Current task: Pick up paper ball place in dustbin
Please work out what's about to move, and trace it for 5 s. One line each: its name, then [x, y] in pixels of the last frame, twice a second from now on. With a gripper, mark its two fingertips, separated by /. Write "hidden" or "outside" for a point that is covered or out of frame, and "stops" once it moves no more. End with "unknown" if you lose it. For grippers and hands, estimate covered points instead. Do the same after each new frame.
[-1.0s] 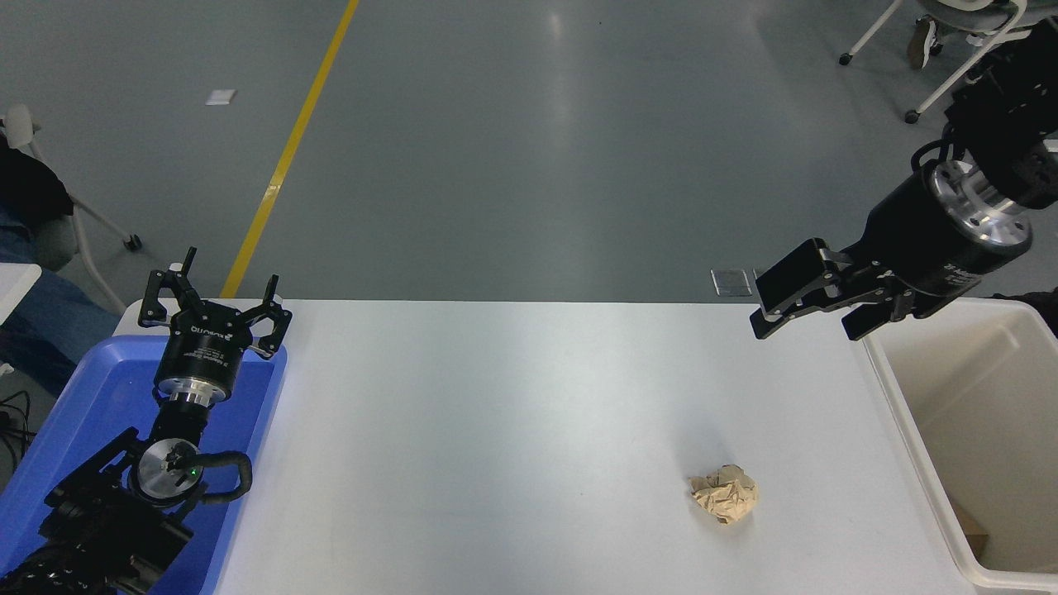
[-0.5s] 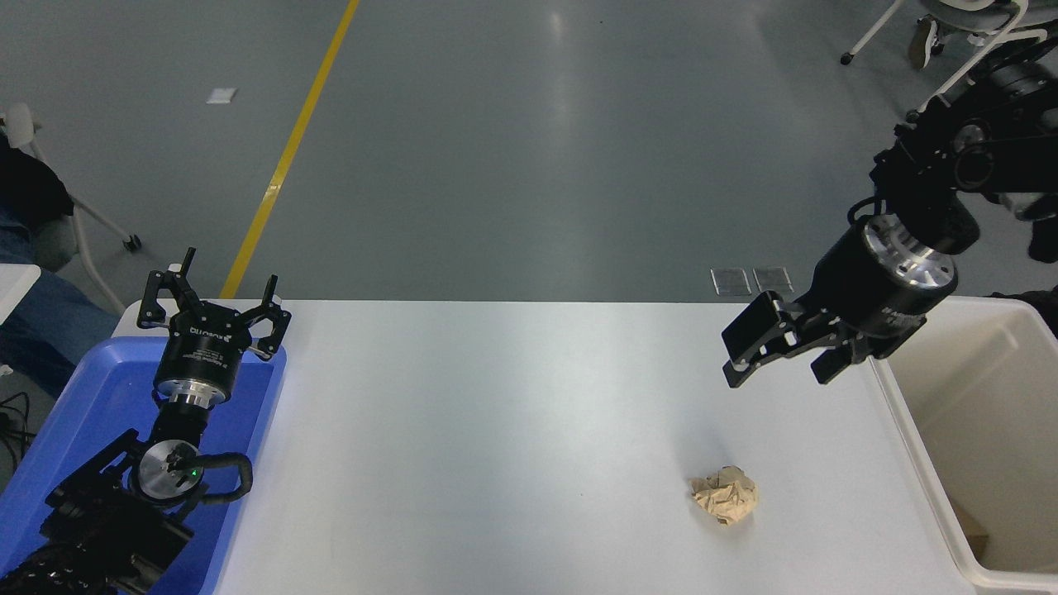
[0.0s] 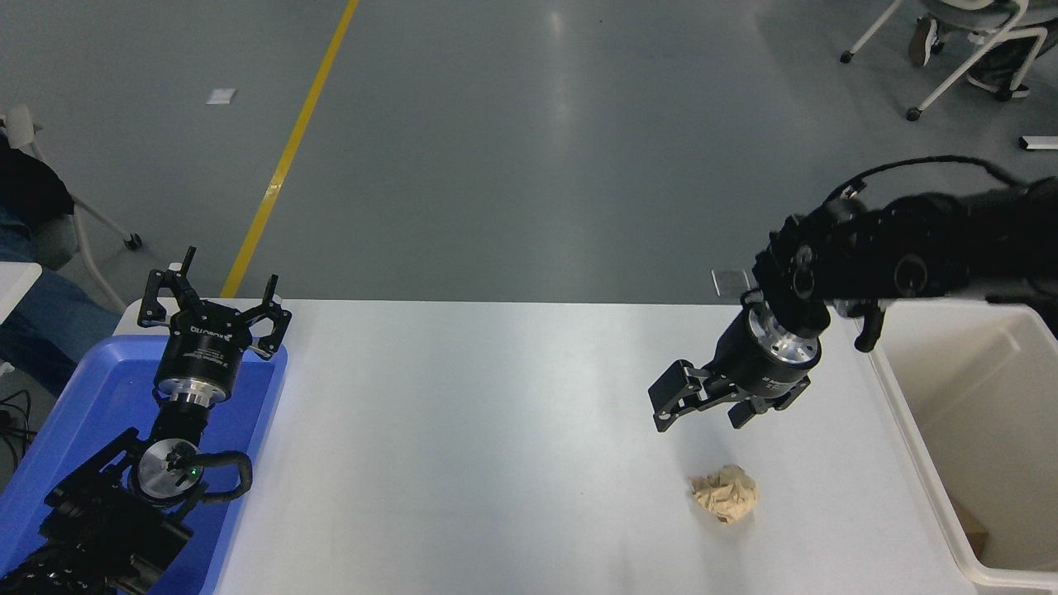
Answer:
crumpled brown paper ball: [724, 494] [724, 494] [727, 496] [774, 440] [861, 313] [899, 252] [921, 251] hidden [1034, 423] [972, 469] hidden
robot's right gripper: [665, 427]/[734, 424] [708, 481]/[771, 472] [731, 498]/[731, 498] [772, 442]/[772, 442] [872, 292]/[872, 292] [888, 237]/[888, 237] [992, 258]/[992, 258] outside [1023, 431]/[1023, 431] [947, 458]/[1022, 485] [961, 360]/[1042, 366]

